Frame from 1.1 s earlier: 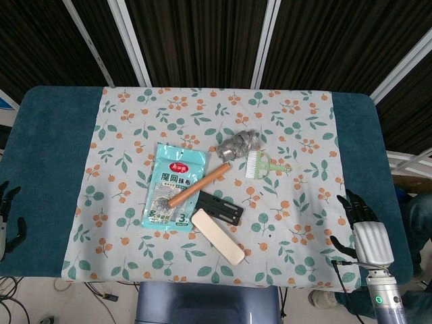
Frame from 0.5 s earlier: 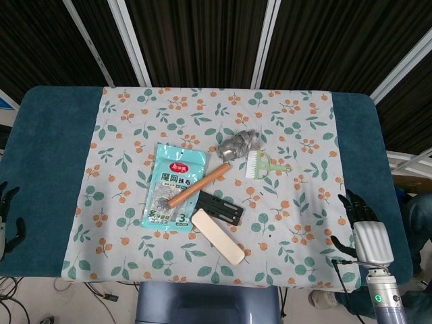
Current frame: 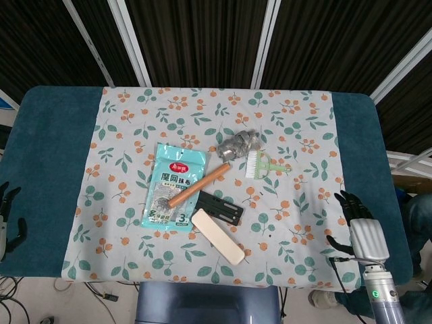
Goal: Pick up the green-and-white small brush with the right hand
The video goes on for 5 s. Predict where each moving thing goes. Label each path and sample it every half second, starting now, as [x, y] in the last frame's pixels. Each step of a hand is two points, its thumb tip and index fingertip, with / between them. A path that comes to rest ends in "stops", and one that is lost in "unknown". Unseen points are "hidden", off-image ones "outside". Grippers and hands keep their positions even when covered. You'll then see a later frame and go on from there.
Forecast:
green-and-white small brush: [264, 165] [264, 165] [264, 165] [264, 165] [264, 165] [264, 165] [264, 165] [262, 166] [259, 165] [269, 161] [280, 153]
right robot hand: [327, 236]/[335, 194] [304, 207]/[303, 167] [281, 177]/[279, 144] [274, 171]/[274, 147] [273, 173]/[274, 156] [273, 173]/[273, 160] [272, 172]/[273, 163] [271, 172]/[271, 165] [269, 172]/[270, 165] [280, 168]/[281, 161] [291, 163]/[293, 155]

